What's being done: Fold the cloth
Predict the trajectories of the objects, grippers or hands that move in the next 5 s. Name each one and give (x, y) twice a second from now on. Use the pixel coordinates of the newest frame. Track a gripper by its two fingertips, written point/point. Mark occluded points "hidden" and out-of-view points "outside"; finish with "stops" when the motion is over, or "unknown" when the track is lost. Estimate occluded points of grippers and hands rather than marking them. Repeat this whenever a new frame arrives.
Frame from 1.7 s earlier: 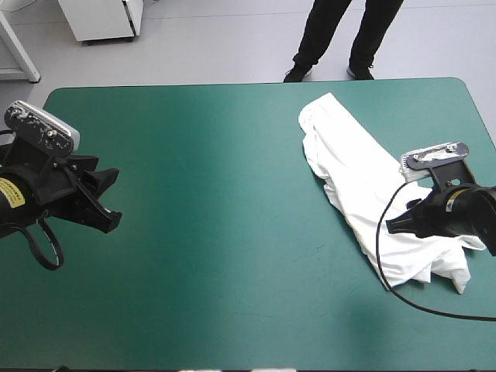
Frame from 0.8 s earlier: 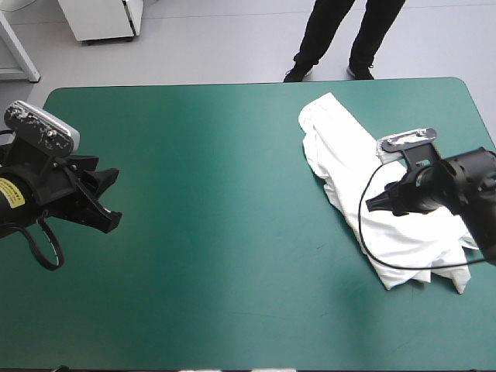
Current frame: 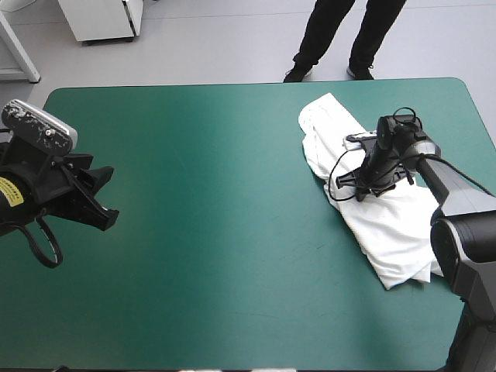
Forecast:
white T-shirt: (385, 202) (322, 229) (268, 252) (262, 253) (262, 253) (262, 253) (262, 253) (262, 253) (262, 253) (263, 253) (261, 235)
left gripper: (93, 156)/(114, 168) (84, 156)/(105, 168) (75, 157)/(97, 168) (71, 156)/(94, 166) (86, 145)/(108, 153) (130, 149)/(154, 156) (163, 159)/(185, 167) (180, 168)/(196, 175) (192, 172)/(199, 177) (199, 175)/(203, 177) (204, 175)/(207, 177)
right gripper: (377, 194)/(360, 200) (299, 240)/(289, 244) (236, 275)/(231, 279) (253, 241)/(246, 254) (288, 168)/(299, 192) (319, 187)/(333, 213) (332, 196)/(348, 222) (334, 196)/(349, 223) (348, 205)/(361, 230) (367, 221)/(369, 241) (387, 211)/(373, 221)

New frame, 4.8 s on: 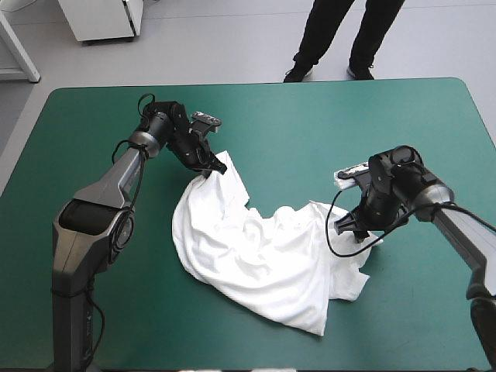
white T-shirt: (263, 253) (257, 203) (251, 154) (244, 106) (281, 279) (241, 203) (251, 217) stops
left gripper: (204, 175)/(207, 177) outside outside outside outside (10, 77)/(14, 81) (124, 105)/(128, 109) (152, 118)/(156, 121) (167, 128)/(170, 131) (162, 133)/(176, 136) (149, 179)/(166, 186)
right gripper: (374, 230)/(359, 241) (411, 177)/(399, 186) (448, 124)/(440, 131) (484, 71)/(481, 76) outside (455, 82)/(451, 87) (392, 135)/(388, 138) (378, 140)/(374, 142) (371, 137)/(367, 140) (378, 116)/(375, 129) (385, 130)/(383, 148)

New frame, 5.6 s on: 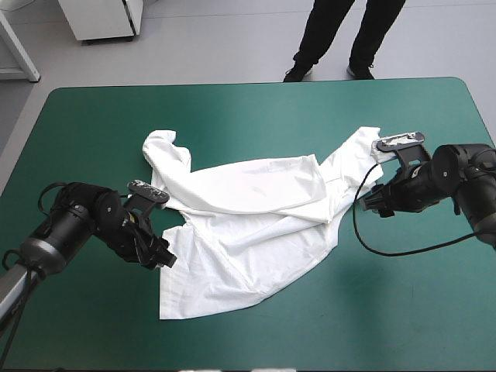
white T-shirt: (252, 217) (252, 217) (252, 217) (252, 216) (252, 216) (252, 215) (251, 211) (245, 205) (240, 199) (235, 214) (254, 245)
left gripper: (134, 260)/(152, 268) (154, 249)/(173, 261) (164, 248)/(174, 254) (172, 248)/(176, 250) (176, 248)/(180, 250) (176, 244)/(180, 246) (156, 223)/(160, 226) (103, 184)/(108, 188) (51, 144)/(55, 149) (8, 127)/(13, 133) (56, 135)/(61, 140)
right gripper: (377, 189)/(385, 216) (383, 185)/(390, 214) (375, 175)/(381, 199) (369, 172)/(369, 191) (365, 181)/(359, 191) (365, 186)/(361, 189) (385, 180)/(381, 184) (427, 158)/(423, 163) (469, 136)/(466, 142) outside outside

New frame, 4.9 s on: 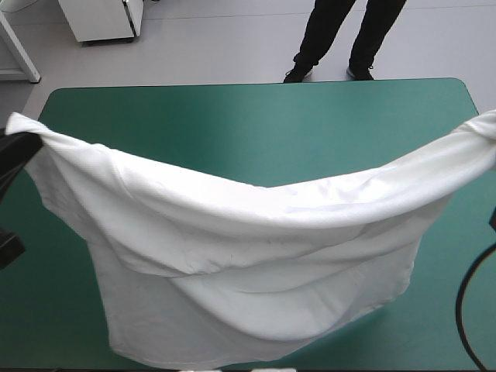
white T-shirt: (248, 246) (278, 243) (280, 248) stops
left gripper: (36, 136)/(42, 141) (127, 134)/(132, 137) (175, 147)/(179, 149) (177, 159)/(183, 161) (155, 160)/(175, 166) (140, 252)/(161, 259) (132, 298)/(156, 307) (134, 313)/(156, 325) (151, 319)/(155, 322) (161, 321)/(164, 324) (175, 319)/(178, 323)
right gripper: outside (432, 134)/(429, 139) (381, 143)/(377, 146) (370, 146)/(364, 150) (371, 121)/(370, 140) (389, 180)/(396, 209) (394, 219)/(405, 250) (394, 229)/(406, 260) (398, 245)/(410, 276) (402, 260)/(413, 289) (405, 270)/(410, 298)

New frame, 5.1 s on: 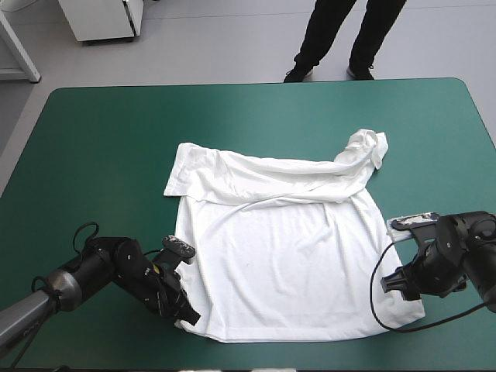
white T-shirt: (284, 246) (284, 246) (283, 246) (281, 221) (278, 190) (275, 155) (272, 121) (268, 103) (264, 89) (262, 90) (263, 112)
left gripper: (177, 319)/(181, 322) (177, 319)/(181, 322) (177, 317)/(181, 320) (167, 250)/(170, 253) outside outside outside outside outside (158, 44)/(162, 47) (176, 114)/(180, 116)
right gripper: (405, 272)/(410, 299) (420, 300)/(399, 312) (404, 307)/(400, 310) (408, 237)/(404, 241) outside outside outside outside outside (370, 41)/(366, 44) (361, 96)/(357, 98)

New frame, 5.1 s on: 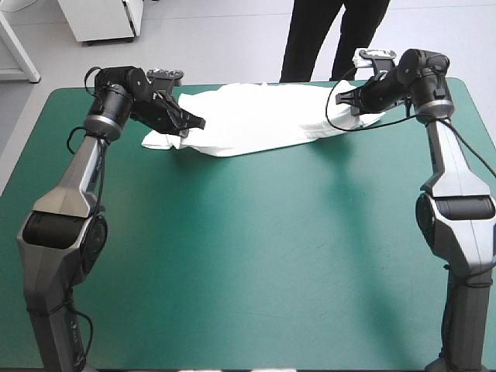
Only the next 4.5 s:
white T-shirt: (263, 119) (264, 141) (267, 184) (267, 216) (268, 227) stops
left gripper: (181, 135)/(185, 137) (156, 180)/(159, 182) (133, 262)/(136, 265) (128, 319)/(132, 323) (126, 326)/(134, 336) (118, 268)/(133, 277) (128, 205)/(149, 212) (140, 190)/(165, 198) (147, 194)/(166, 200) (158, 197)/(165, 200)
right gripper: (358, 112)/(354, 115) (373, 152)/(369, 155) (398, 224)/(394, 227) (407, 300)/(403, 303) (412, 315)/(404, 322) (402, 260)/(405, 281) (391, 201)/(389, 225) (389, 184)/(375, 202) (389, 174)/(374, 191) (384, 162)/(376, 181)

